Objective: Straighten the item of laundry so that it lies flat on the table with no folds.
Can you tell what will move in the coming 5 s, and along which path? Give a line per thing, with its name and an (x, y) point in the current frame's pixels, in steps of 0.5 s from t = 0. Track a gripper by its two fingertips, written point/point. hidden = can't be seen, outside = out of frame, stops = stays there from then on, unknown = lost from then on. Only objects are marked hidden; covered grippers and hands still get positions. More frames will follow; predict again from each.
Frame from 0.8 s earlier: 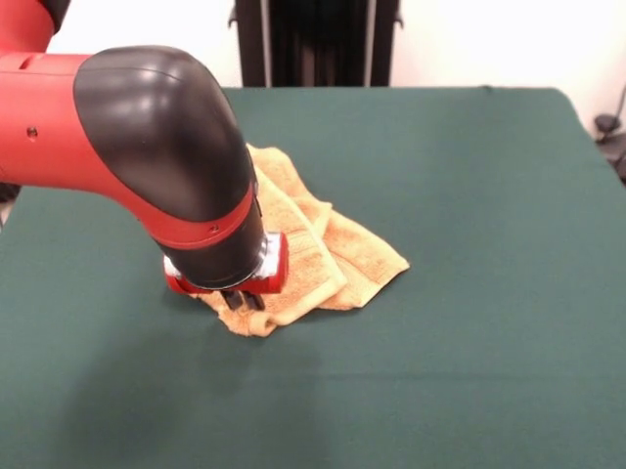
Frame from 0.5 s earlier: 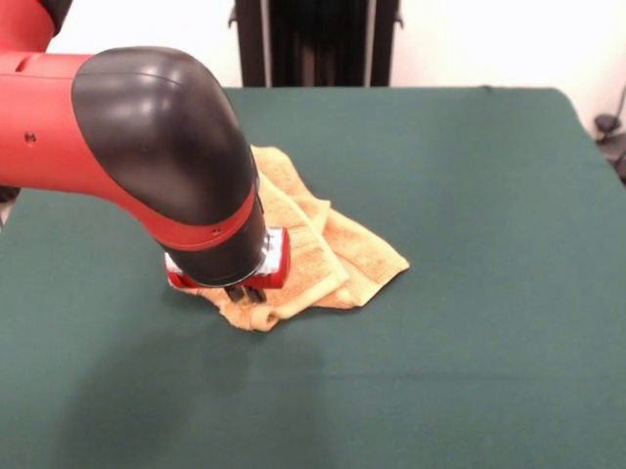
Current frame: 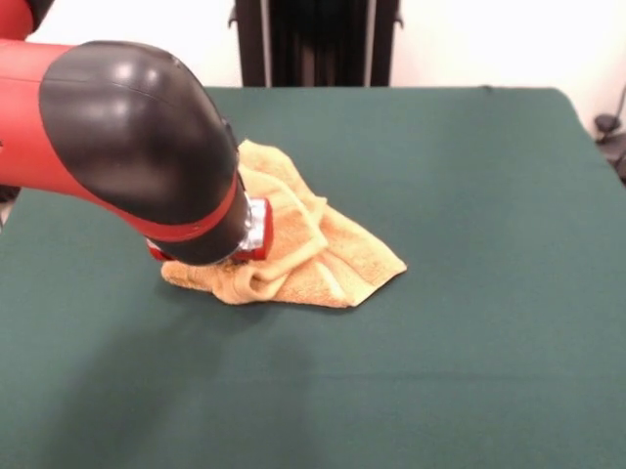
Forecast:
orange towel: (274, 234) (267, 233) (264, 231) (256, 231) (237, 230) (214, 239) (200, 246) (188, 253) (176, 260) (171, 264) (171, 265)
gripper: (232, 262)/(232, 262) (208, 244)/(208, 244) (193, 230)/(192, 230) (163, 240)/(163, 240) (109, 243)/(109, 243) (84, 265)/(84, 265) (69, 291)/(69, 291) (57, 308)/(57, 308) (41, 326)/(41, 326) (40, 329)/(40, 329) (57, 314)/(30, 337)

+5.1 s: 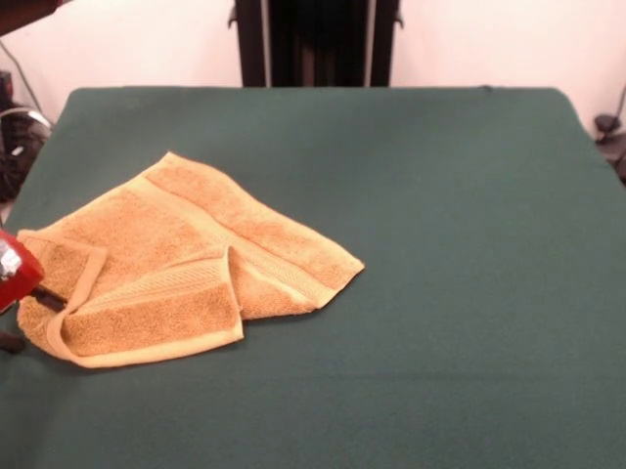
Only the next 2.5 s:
orange towel: (171, 265) (171, 265) (171, 265) (191, 257) (219, 244) (221, 243)
gripper: (61, 309)/(28, 338) (61, 310)/(28, 339) (63, 307)/(32, 336) (114, 306)/(84, 335) (177, 306)/(146, 331) (181, 303)/(151, 328)

